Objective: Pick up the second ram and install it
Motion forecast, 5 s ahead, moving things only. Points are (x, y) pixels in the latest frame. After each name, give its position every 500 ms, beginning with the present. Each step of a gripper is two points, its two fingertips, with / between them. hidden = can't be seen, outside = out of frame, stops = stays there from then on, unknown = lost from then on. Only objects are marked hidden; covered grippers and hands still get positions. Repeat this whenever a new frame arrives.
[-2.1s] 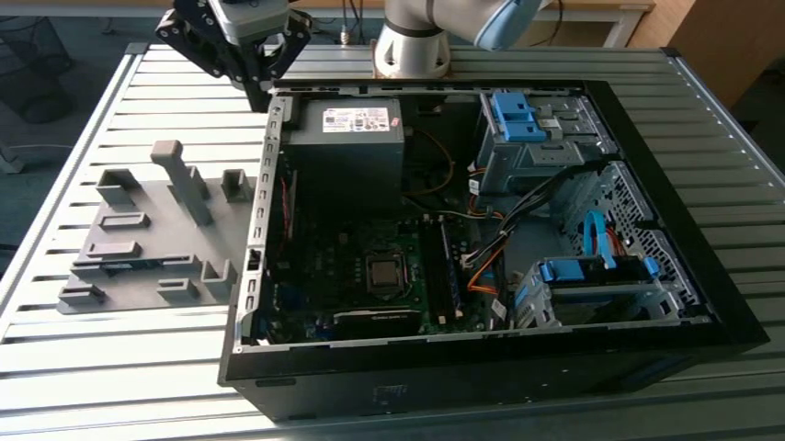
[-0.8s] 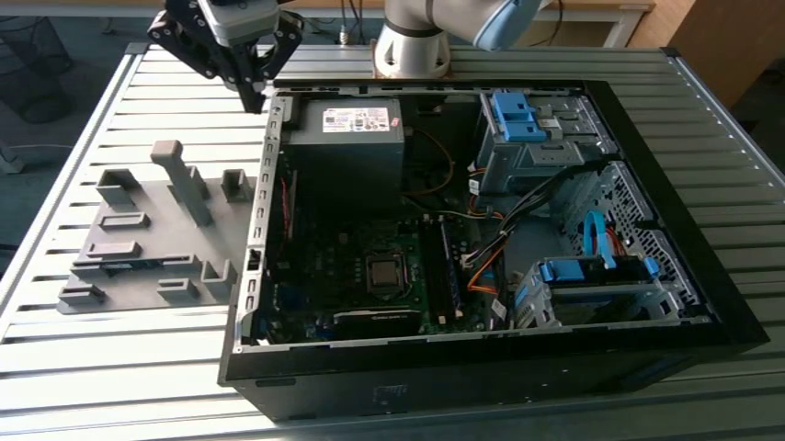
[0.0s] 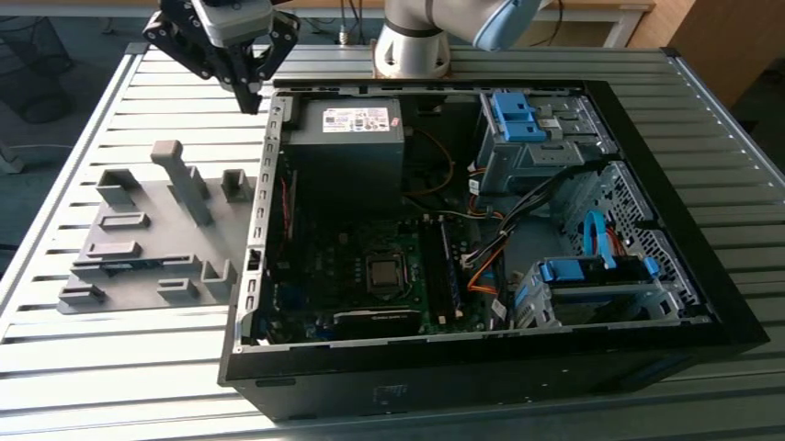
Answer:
gripper: (254, 113)/(253, 113) (252, 113)/(252, 113) (251, 114)/(250, 114) (249, 114)/(249, 114) (248, 114)/(247, 114) (246, 115)/(246, 115) (244, 115)/(244, 115) (243, 115)/(242, 115) stops

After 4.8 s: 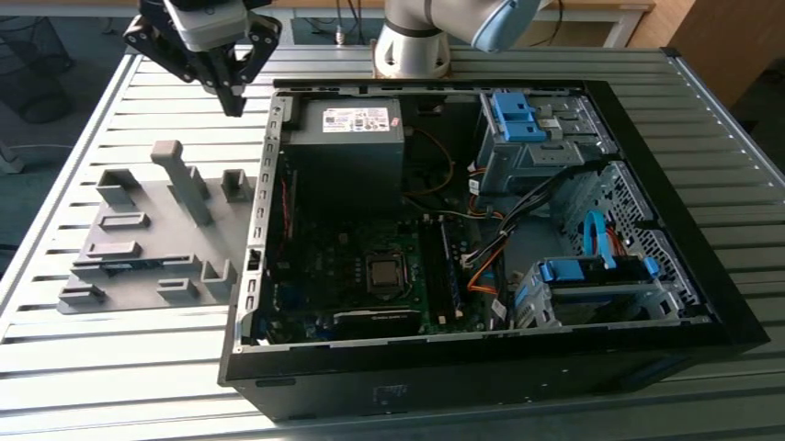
gripper: (239, 116)/(238, 116) (237, 116)/(236, 116) (235, 116)/(235, 116) (233, 116)/(233, 116) (232, 116)/(231, 116) (230, 117)/(229, 117) (228, 117)/(227, 117) (225, 117)/(225, 117) (222, 118)/(221, 118) stops

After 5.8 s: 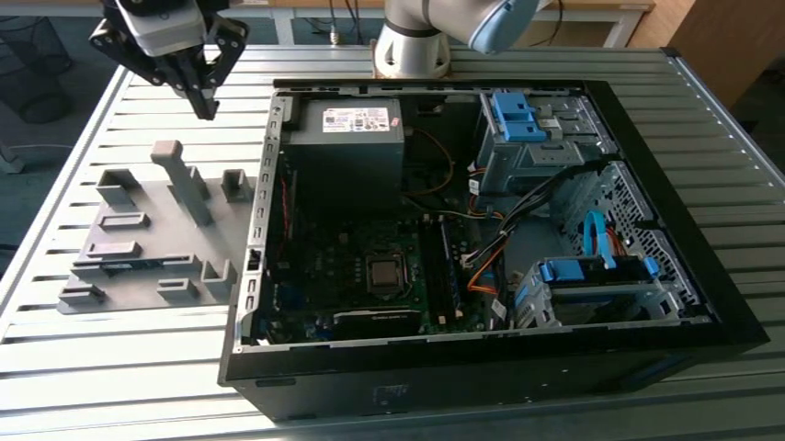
gripper: (212, 118)/(211, 118) (209, 119)/(209, 119) (207, 119)/(206, 119) (204, 119)/(204, 119) (202, 119)/(201, 119) (200, 119)/(199, 119) (198, 120)/(197, 120) (196, 120)/(195, 120) (194, 120)/(193, 120) stops

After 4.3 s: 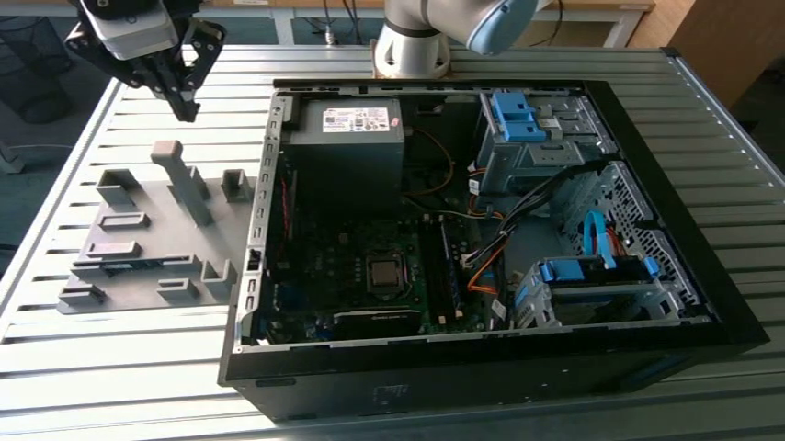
gripper: (192, 120)/(192, 120) (190, 121)/(190, 121) (187, 121)/(187, 121) (184, 121)/(183, 121) (177, 122)/(177, 122) (169, 126)/(168, 126) (162, 131)/(162, 131) (157, 134)/(157, 134) (150, 137)/(150, 137) (144, 138)/(144, 138) (137, 140)/(136, 140)

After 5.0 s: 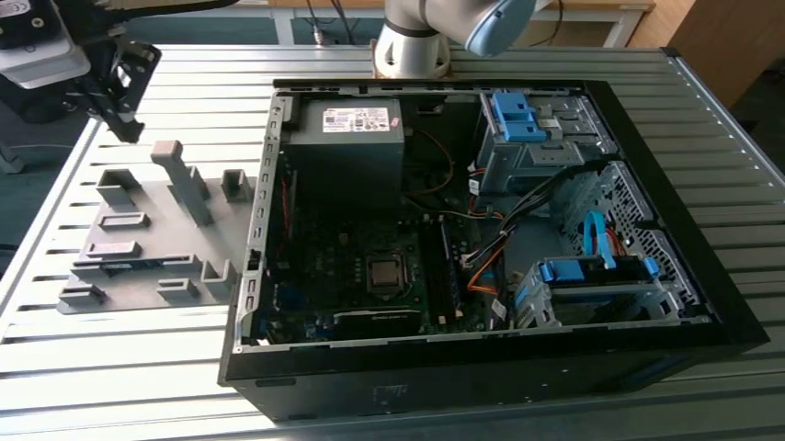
gripper: (137, 140)/(136, 140) (129, 142)/(128, 142) (121, 144)/(121, 144) (113, 147)/(113, 147) (104, 151)/(103, 151) (95, 156)/(94, 156) (91, 159)/(90, 159) stops

